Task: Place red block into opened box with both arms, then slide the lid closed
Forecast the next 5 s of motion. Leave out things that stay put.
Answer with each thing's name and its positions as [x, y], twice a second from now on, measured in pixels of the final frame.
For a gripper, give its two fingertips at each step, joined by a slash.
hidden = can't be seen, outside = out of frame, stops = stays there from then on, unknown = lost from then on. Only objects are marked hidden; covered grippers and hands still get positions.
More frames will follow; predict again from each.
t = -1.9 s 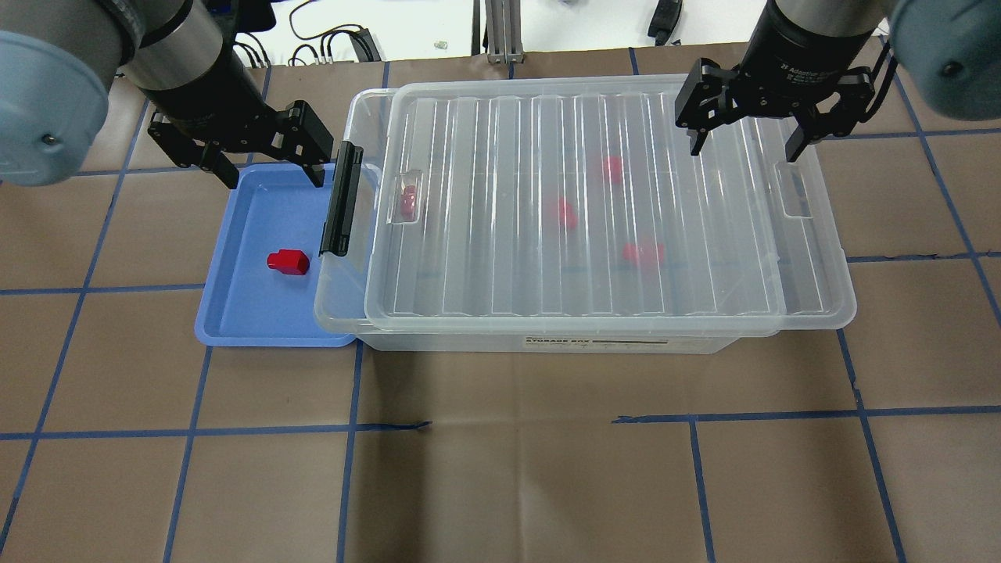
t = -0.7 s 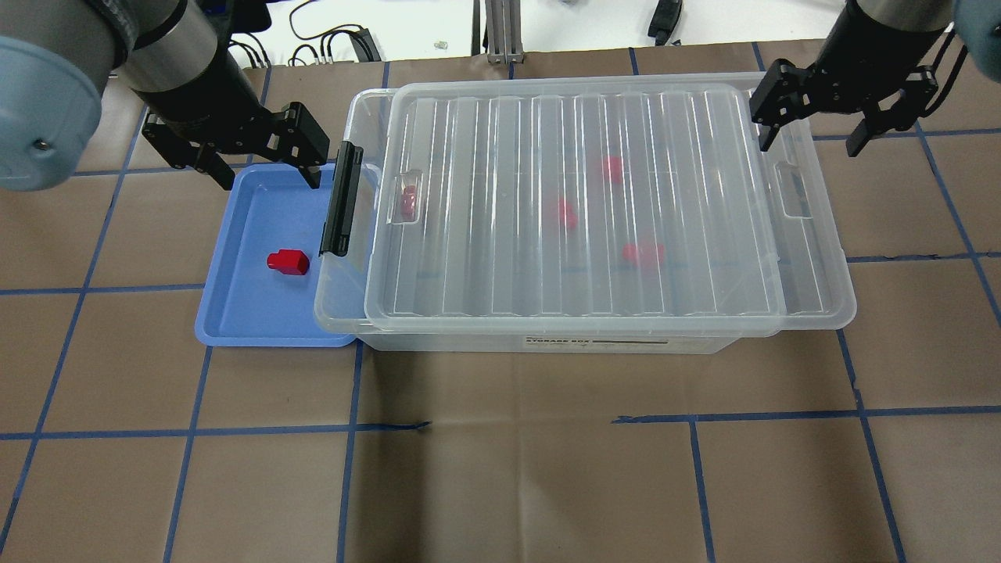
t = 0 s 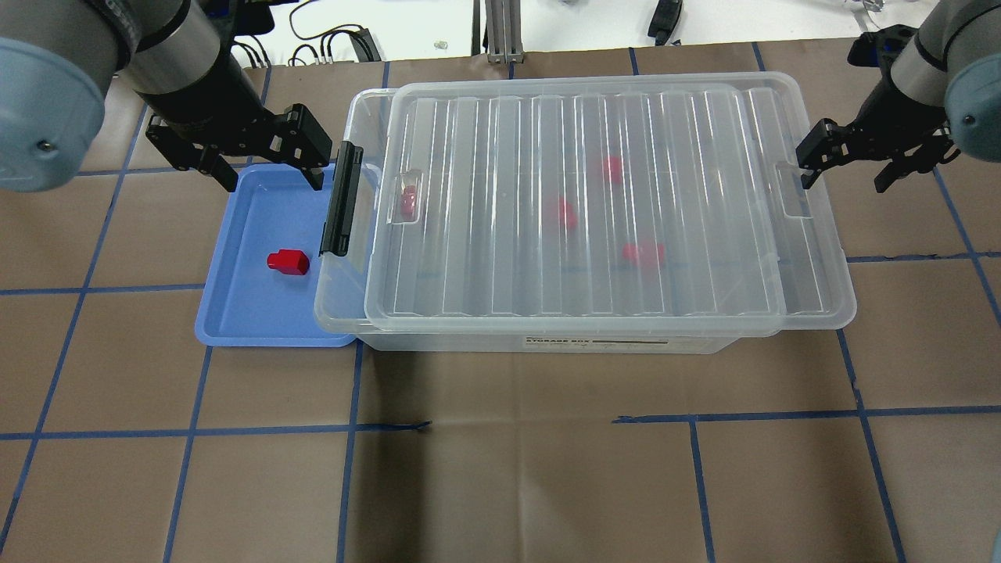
red block: [288, 261] [288, 261] [288, 261] [288, 261] [288, 261] [288, 261] [288, 261] [288, 261] [288, 261] [287, 256] [275, 232]
clear plastic lid: [602, 200] [602, 200] [602, 200] [612, 200] [637, 199] [674, 200] [702, 201] [716, 202] stops
robot's left gripper: [239, 185]/[317, 182] [234, 175]/[308, 183] [214, 158]/[270, 192] [195, 160]/[212, 216] [224, 176]/[215, 235] [241, 186]/[224, 239] [253, 203]/[235, 251] [273, 213]/[254, 258] [289, 230]/[272, 275] [294, 248]/[284, 273] [281, 229]/[275, 246]
robot's right gripper: [807, 181]/[876, 185] [809, 198]/[878, 203] [808, 213]/[875, 213] [823, 216]/[888, 206] [849, 210]/[916, 196] [893, 213]/[961, 198] [928, 216]/[997, 201] [955, 216]/outside [956, 176]/outside [795, 132]/[885, 132] [701, 146]/[789, 149]

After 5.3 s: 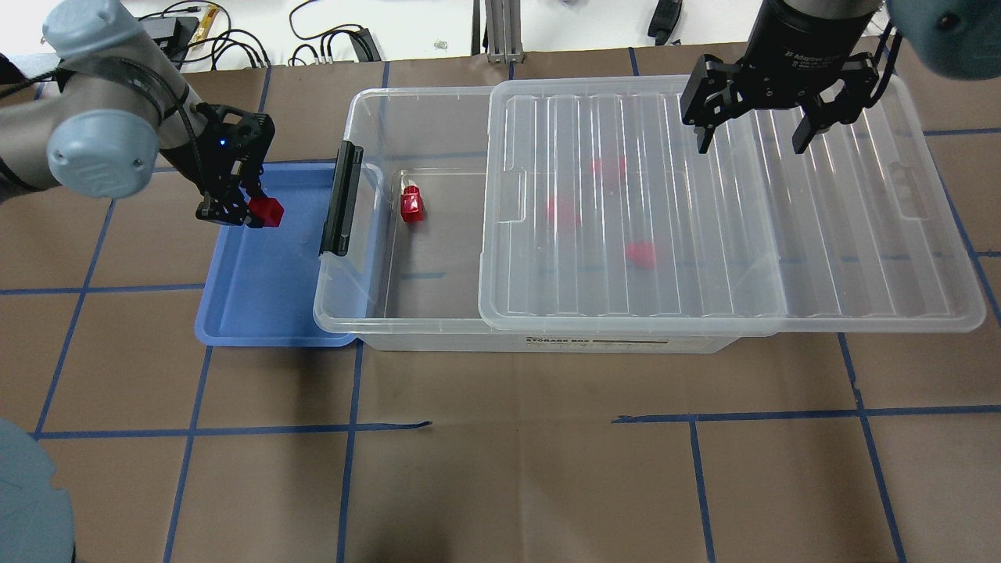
red block: [263, 211] [289, 191] [370, 199] [407, 226] [418, 247] [422, 256] [425, 263] stops
robot's left gripper: [265, 206]/[258, 225] [285, 185]/[279, 206] [376, 195]/[374, 215] [405, 225]/[404, 244] [418, 243]/[417, 261] [425, 255]/[423, 273] [423, 237]/[421, 272] [405, 192]/[403, 243] [355, 152]/[386, 199] [292, 138]/[356, 161] [269, 142]/[344, 141]
robot's right gripper: [705, 147]/[793, 148] [713, 142]/[802, 143] [719, 138]/[808, 139] [727, 137]/[816, 139] [727, 137]/[816, 140] [727, 137]/[816, 139] [727, 137]/[817, 139] [748, 131]/[839, 133] [907, 129]/[998, 128] outside [990, 220]/outside

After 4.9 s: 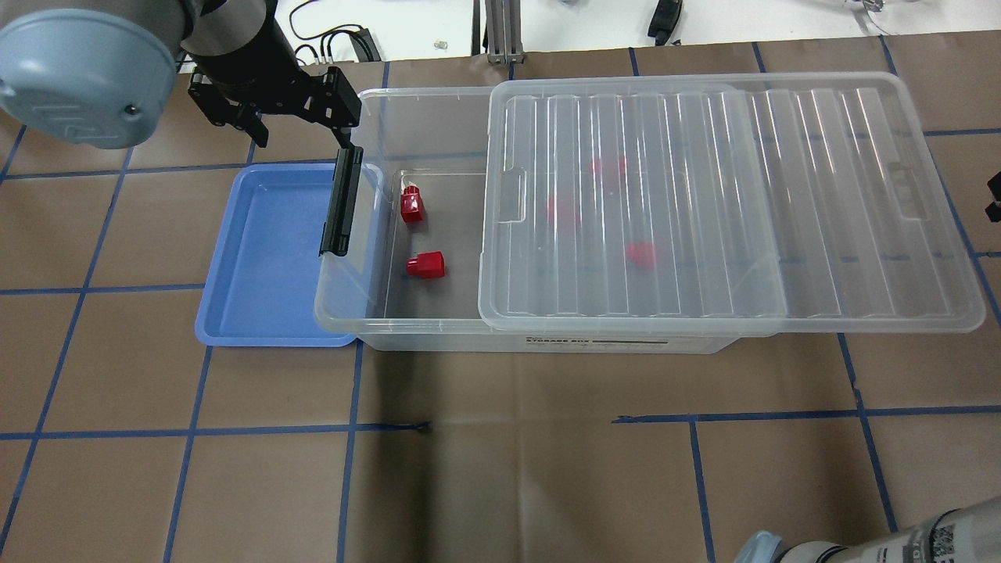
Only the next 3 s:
clear plastic lid: [716, 202] [716, 202] [676, 202] [634, 201] [597, 200] [583, 200] [583, 200]
robot's right gripper: [994, 216]/outside [954, 235]/outside [911, 234]/[976, 236] [870, 231]/[934, 232] [829, 222]/[892, 223] [830, 195]/[897, 193] [787, 142]/[867, 145]

